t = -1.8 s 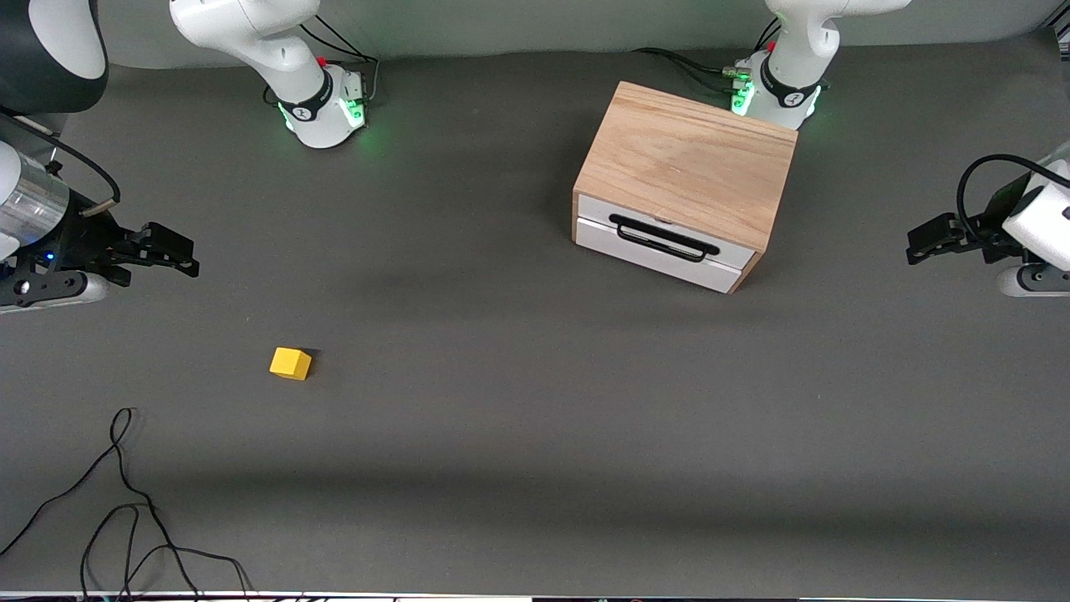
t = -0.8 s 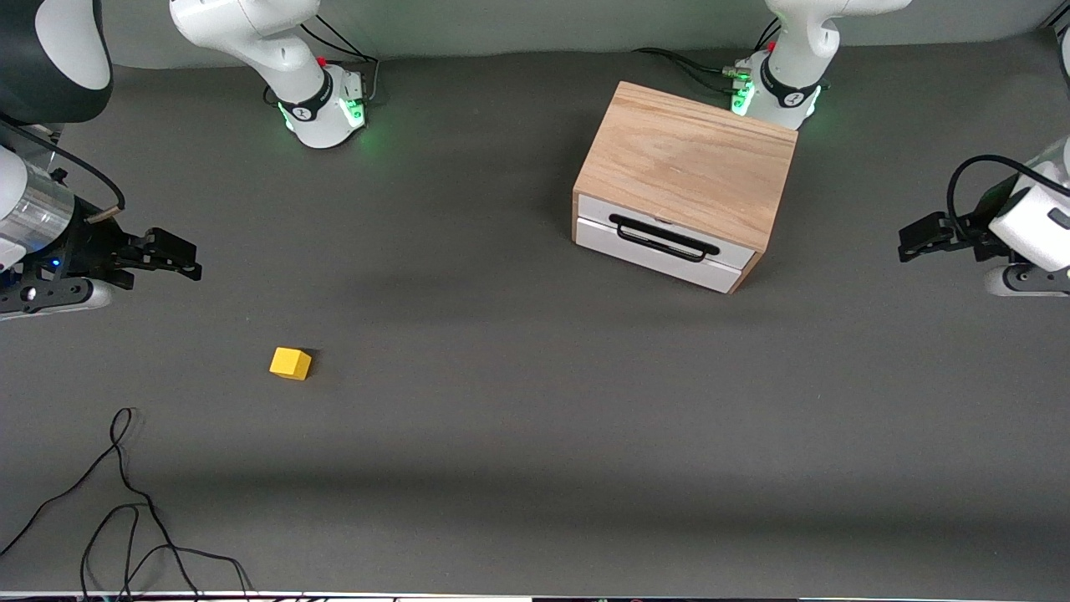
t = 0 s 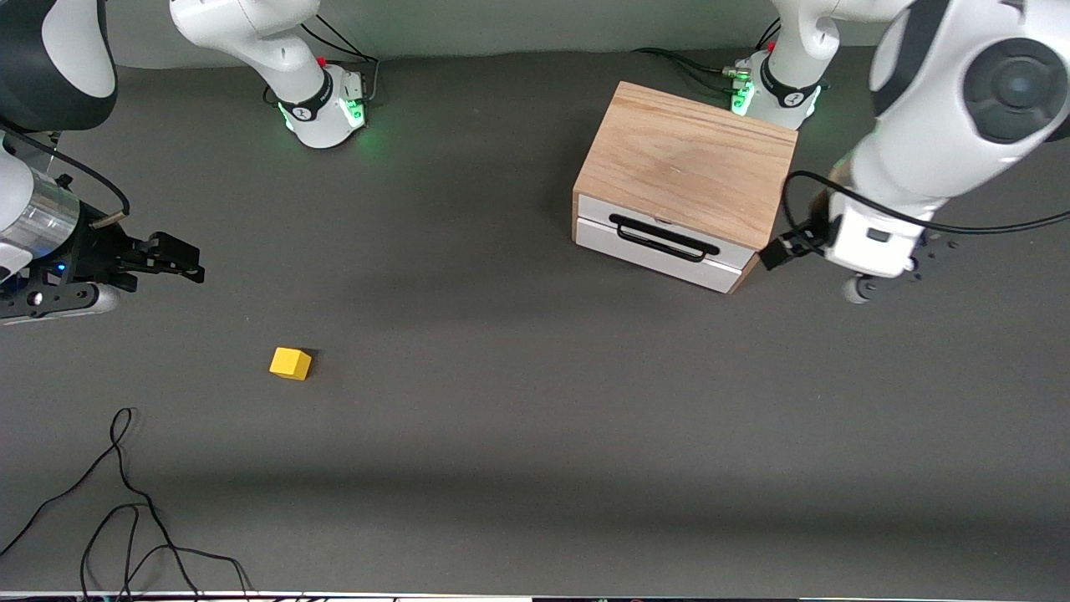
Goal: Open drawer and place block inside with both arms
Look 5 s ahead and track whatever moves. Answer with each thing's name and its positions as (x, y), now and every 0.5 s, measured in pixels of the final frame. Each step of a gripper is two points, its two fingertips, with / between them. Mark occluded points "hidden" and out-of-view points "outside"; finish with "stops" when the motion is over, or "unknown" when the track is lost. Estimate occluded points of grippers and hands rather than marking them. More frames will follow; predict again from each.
white-fronted wooden drawer: (680, 202) (680, 202) (680, 202) (680, 202) (680, 202) (680, 202) (680, 202) (680, 202) (679, 203) (676, 212) (671, 223)
robot's left gripper: (770, 262)/(825, 233) (661, 241)/(698, 196) (629, 243)/(654, 192) (643, 246)/(666, 195) (653, 280)/(675, 233) (650, 286)/(671, 241) (648, 286)/(668, 242) (640, 286)/(659, 243) (637, 290)/(656, 248) (633, 304)/(652, 261) (628, 314)/(647, 272)
robot's right gripper: (138, 285)/(200, 277) (137, 291)/(199, 284) (131, 299)/(192, 294) (156, 308)/(214, 303) (141, 309)/(199, 306) (144, 312)/(200, 310) (142, 315)/(198, 312) (138, 317)/(195, 314) (144, 318)/(202, 311) (154, 327)/(212, 318) (158, 329)/(217, 320)

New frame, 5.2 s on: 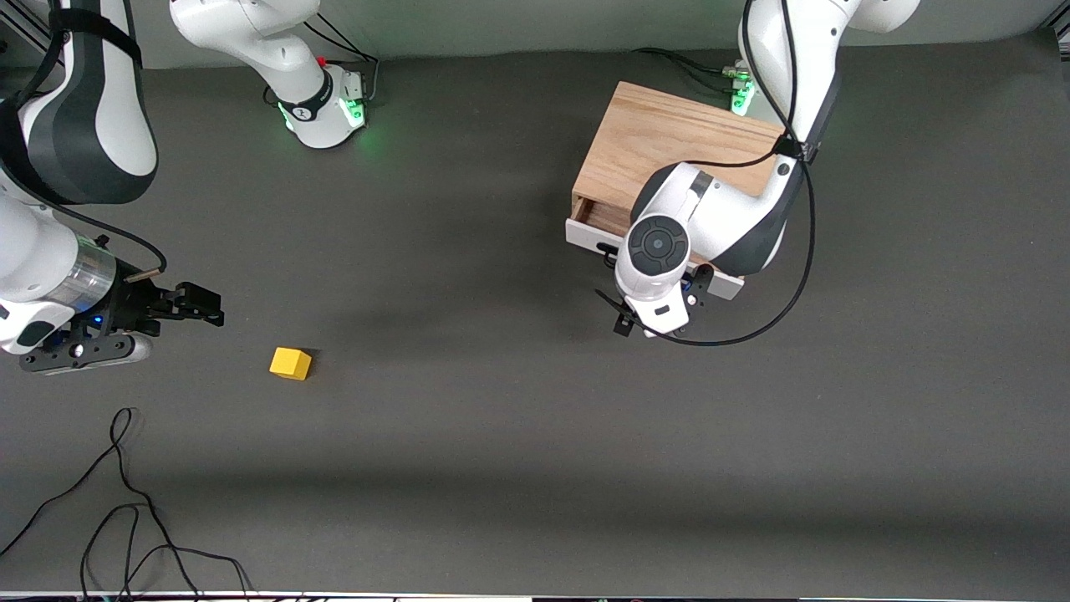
yellow block: (291, 363) (291, 363) (291, 363) (291, 363) (291, 363) (291, 363) (293, 363) (295, 365) (348, 340) (457, 307) (594, 278)
white-fronted wooden drawer: (669, 227) (660, 245) (650, 270) stops
robot's left gripper: (626, 321)/(644, 278) (618, 339)/(636, 296) (604, 368)/(622, 324) (596, 379)/(615, 335) (598, 407)/(617, 362) (702, 399)/(739, 356) (844, 331)/(902, 303) (899, 286)/(964, 271) (902, 273)/(970, 270) (906, 258)/(976, 258) (912, 256)/(984, 258)
robot's right gripper: (161, 329)/(220, 320) (165, 332)/(223, 323) (155, 337)/(215, 328) (182, 367)/(239, 359) (227, 382)/(276, 377) (257, 372)/(301, 370) (273, 367)/(310, 367) (281, 371)/(305, 371) (305, 354)/(336, 355) (450, 288)/(482, 295) (579, 276)/(607, 284)

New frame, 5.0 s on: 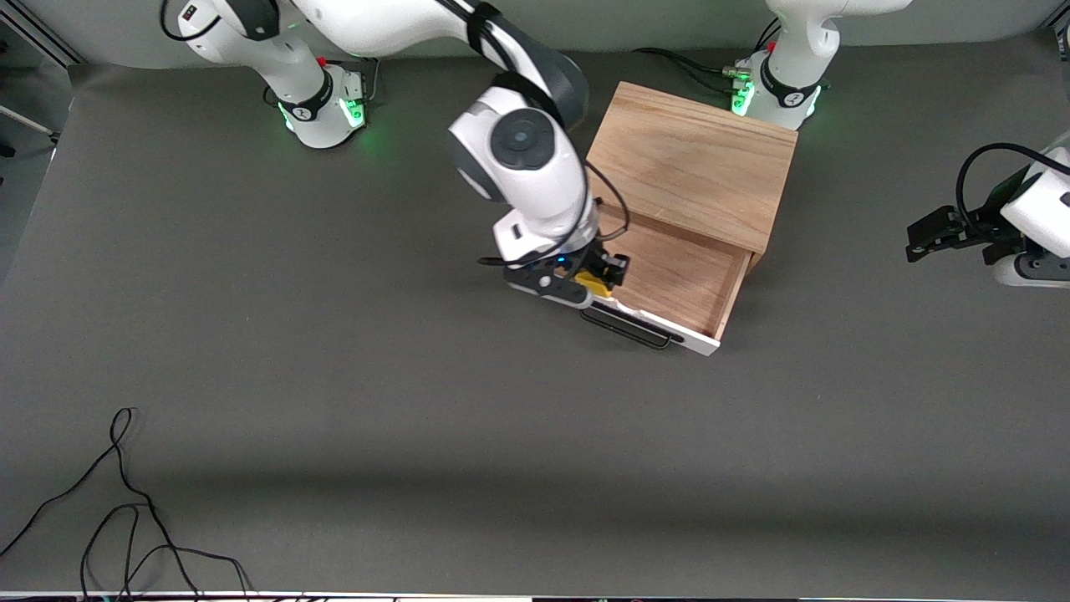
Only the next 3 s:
yellow block: (594, 278) (608, 275) (623, 272) (632, 271) stops
robot's right gripper: (579, 276)/(607, 284) (614, 258)/(640, 266) (608, 256)/(650, 267) (577, 256)/(629, 270) (425, 299)/(482, 313) (188, 304)/(244, 316) (131, 288)/(188, 293)

